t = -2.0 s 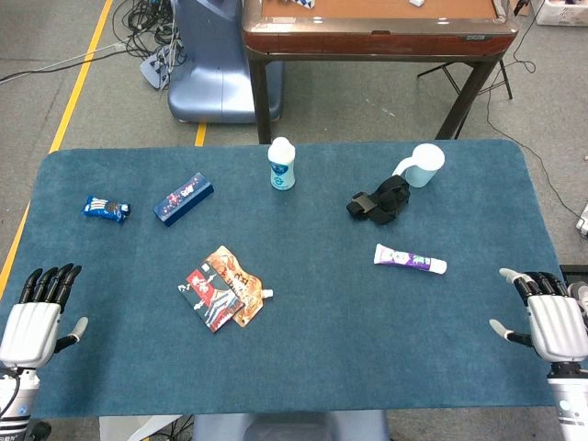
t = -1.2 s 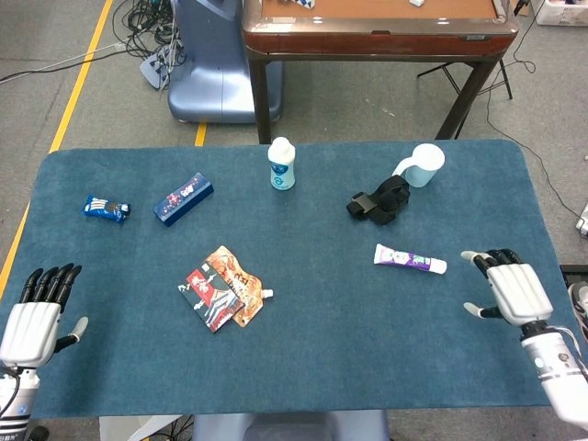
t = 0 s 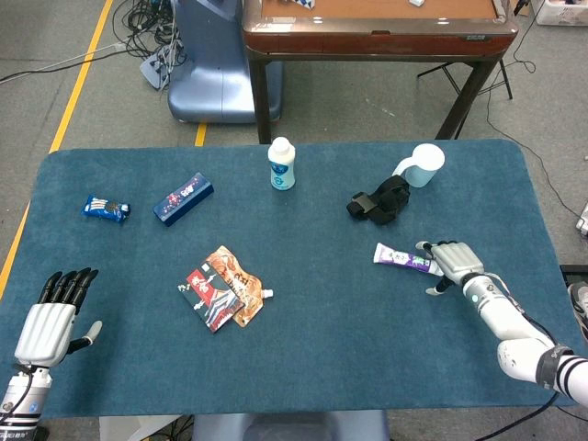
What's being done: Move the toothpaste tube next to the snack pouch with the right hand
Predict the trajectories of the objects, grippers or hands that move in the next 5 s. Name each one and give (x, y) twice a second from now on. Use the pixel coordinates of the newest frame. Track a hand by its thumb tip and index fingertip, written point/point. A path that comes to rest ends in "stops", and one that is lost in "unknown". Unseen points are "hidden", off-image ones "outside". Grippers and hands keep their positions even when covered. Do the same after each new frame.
purple and white toothpaste tube: (409, 260) (399, 276) (383, 284) (381, 284) (381, 284) (369, 281) (362, 274) (362, 275) (362, 275) (355, 276) (335, 281)
left robot hand: (99, 322)/(97, 270) (96, 323)/(93, 271) (90, 327)/(84, 275) (89, 328)/(83, 275) (86, 330)/(79, 277) (84, 331)/(76, 277) (77, 332)/(68, 279) (81, 332)/(72, 279) (82, 331)/(74, 277) (94, 323)/(88, 268) (119, 297)/(116, 240)
right robot hand: (427, 291)/(417, 245) (417, 322)/(402, 273) (422, 307)/(403, 255) (413, 291)/(382, 246) (390, 296)/(366, 247) (364, 294)/(336, 255) (357, 291)/(330, 248) (365, 286)/(349, 255) (366, 284)/(354, 259) (358, 283)/(348, 260) (339, 288)/(334, 265)

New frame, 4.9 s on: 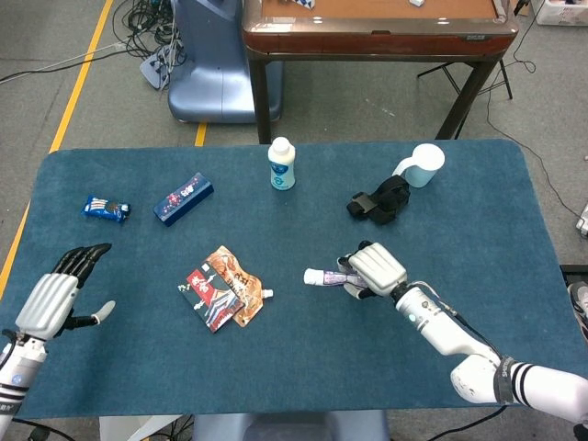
purple and white toothpaste tube: (341, 279) (313, 289) (262, 302) (227, 297) (210, 294) (210, 292) (210, 291) (215, 291) (257, 287) (292, 285) (299, 283)
left robot hand: (113, 302)/(111, 245) (141, 278)/(136, 220) (143, 239)/(152, 202) (152, 232)/(166, 197) (171, 244)/(185, 207) (187, 254)/(200, 212) (195, 256)/(207, 212) (191, 253)/(201, 208) (177, 259)/(186, 212) (165, 262)/(172, 214) (158, 262)/(149, 207)
right robot hand: (345, 286)/(339, 263) (318, 295)/(314, 273) (267, 309)/(262, 285) (232, 306)/(230, 279) (214, 303)/(213, 276) (207, 299)/(207, 271) (205, 296)/(205, 270) (216, 298)/(215, 273) (259, 293)/(254, 271) (295, 289)/(284, 266) (339, 267)/(323, 220)

